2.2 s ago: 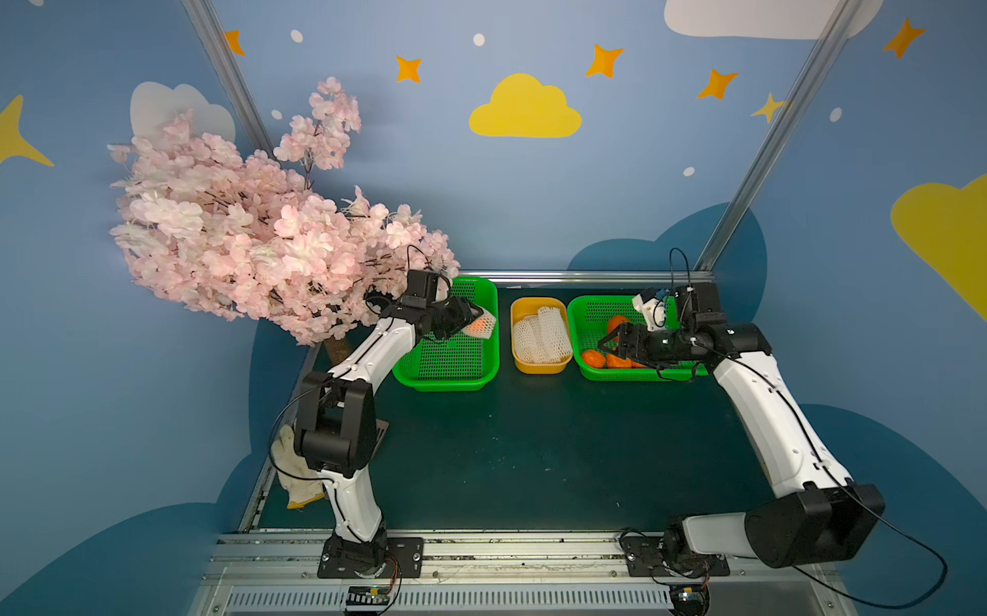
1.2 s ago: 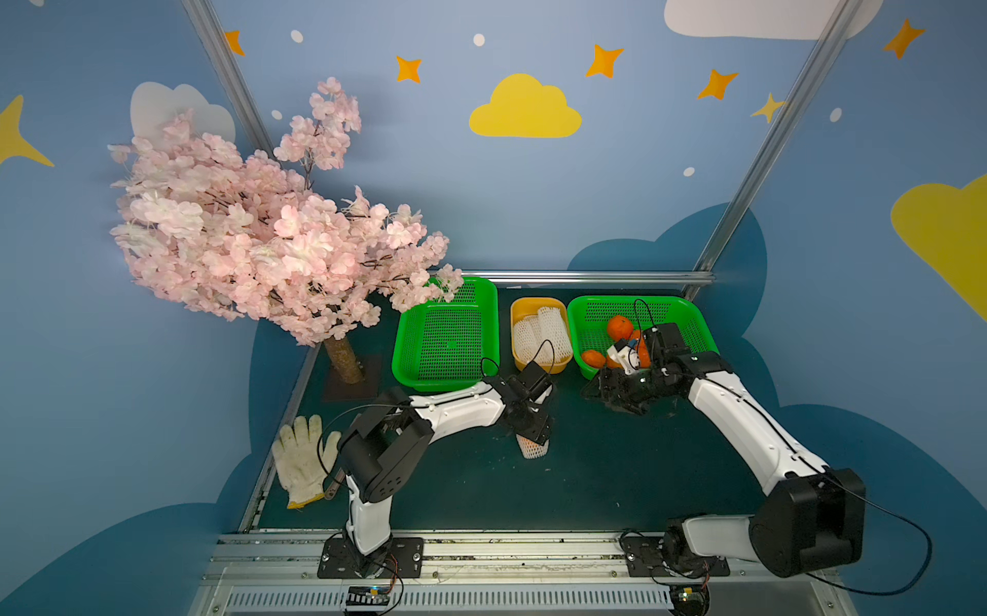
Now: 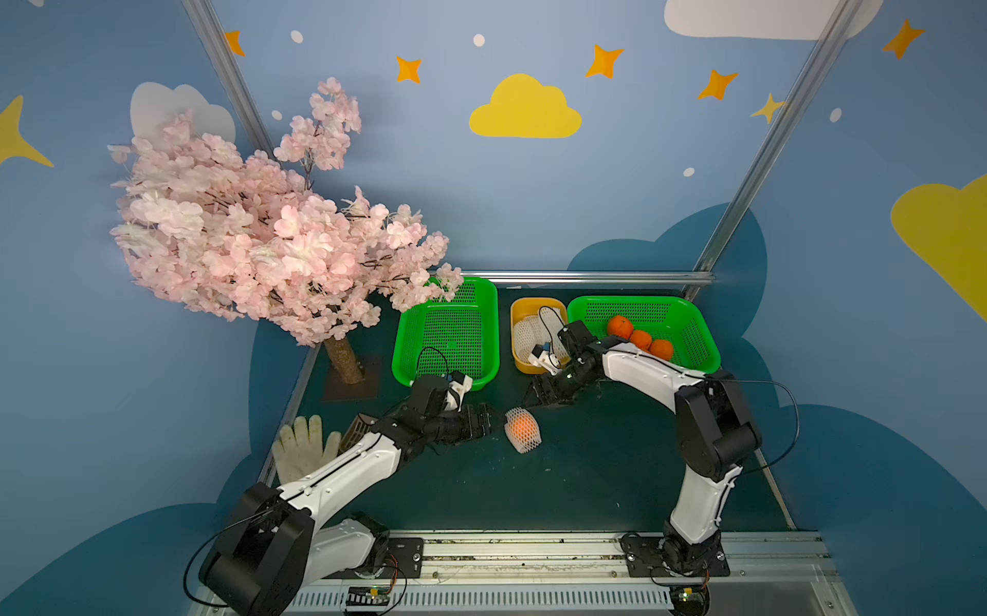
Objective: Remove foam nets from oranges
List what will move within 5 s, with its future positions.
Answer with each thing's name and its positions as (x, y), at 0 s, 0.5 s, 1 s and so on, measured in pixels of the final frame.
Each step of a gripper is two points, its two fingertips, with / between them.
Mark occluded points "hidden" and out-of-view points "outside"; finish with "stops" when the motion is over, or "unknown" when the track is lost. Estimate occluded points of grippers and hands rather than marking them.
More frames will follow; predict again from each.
orange: (523, 430) (523, 431) (525, 432) (528, 432) (530, 431) (532, 428) (531, 425) (529, 422) (529, 430) (533, 432) (540, 440)
left gripper: (490, 433)/(489, 411) (483, 440)/(481, 420) (492, 438)/(490, 420) (496, 430)/(497, 411) (513, 418)/(523, 409) (516, 420)/(529, 405) (515, 417)/(526, 405) (509, 410)/(514, 400) (501, 414)/(502, 407) (503, 424)/(505, 413) (525, 427)/(528, 419)
right gripper: (529, 407)/(523, 400) (518, 416)/(510, 410) (522, 416)/(516, 410) (528, 417)/(522, 412) (534, 415)/(529, 409) (540, 414)/(535, 407) (538, 413)/(532, 405) (529, 409)/(523, 403) (528, 416)/(523, 410) (535, 420)/(530, 414) (545, 427)/(543, 420)

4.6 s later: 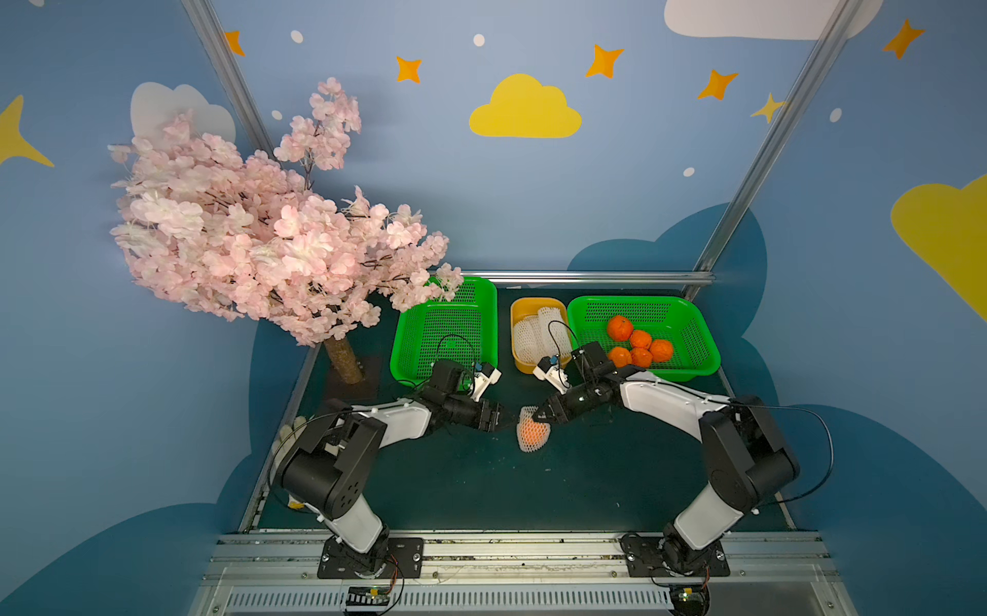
orange: (534, 433) (541, 442) (545, 446) (549, 446) (553, 442) (556, 438) stops
white foam net: (534, 430) (541, 437) (545, 441) (549, 441) (555, 434) (559, 414) (548, 361) (541, 330) stops
left gripper: (504, 427)/(506, 414) (531, 427)/(534, 420) (531, 437)/(538, 430) (539, 435)/(543, 430) (545, 424)/(548, 419) (549, 405)/(552, 400) (539, 358)/(543, 353) (529, 333)/(534, 327) (525, 338)/(531, 331) (527, 334)/(535, 328) (524, 323)/(534, 316)
right gripper: (537, 420)/(532, 414) (547, 428)/(546, 422) (551, 433)/(549, 427) (552, 434)/(549, 428) (559, 429)/(556, 422) (568, 421)/(564, 412) (576, 408)/(572, 395) (575, 411)/(568, 397) (564, 431)/(551, 419) (562, 436)/(545, 425) (561, 436)/(543, 425)

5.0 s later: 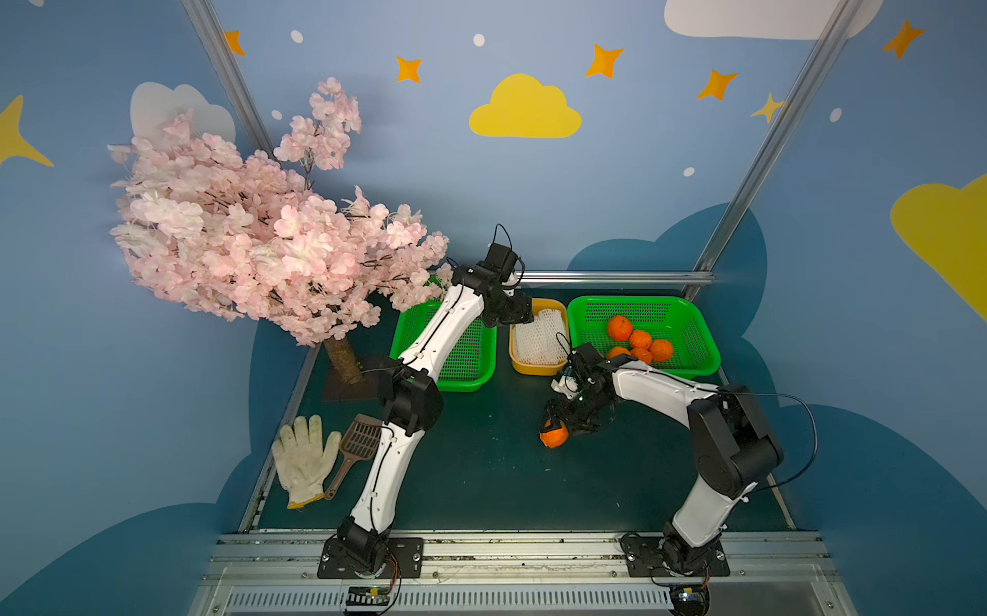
orange: (554, 433) (557, 425) (568, 402) (624, 337) (614, 326) (594, 332) stops
green plastic basket: (444, 334) (444, 334) (444, 334) (444, 334) (444, 334) (444, 334) (444, 334) (452, 332) (463, 330) stops
left gripper: (524, 323)/(534, 316) (529, 323)/(537, 306) (501, 346)/(515, 320) (456, 379)/(475, 335) (446, 403)/(458, 365) (428, 418)/(432, 383) (407, 415)/(407, 387) (403, 406)/(401, 387) (416, 407)/(415, 387) stops
right gripper: (561, 436)/(543, 425) (565, 428)/(546, 418) (577, 405)/(557, 397) (627, 344)/(611, 333) (622, 328)/(603, 318) (617, 330)/(598, 321) (636, 352)/(626, 338) (645, 397)/(645, 374) (634, 407)/(637, 386) (626, 405)/(630, 385) (625, 402)/(628, 382)

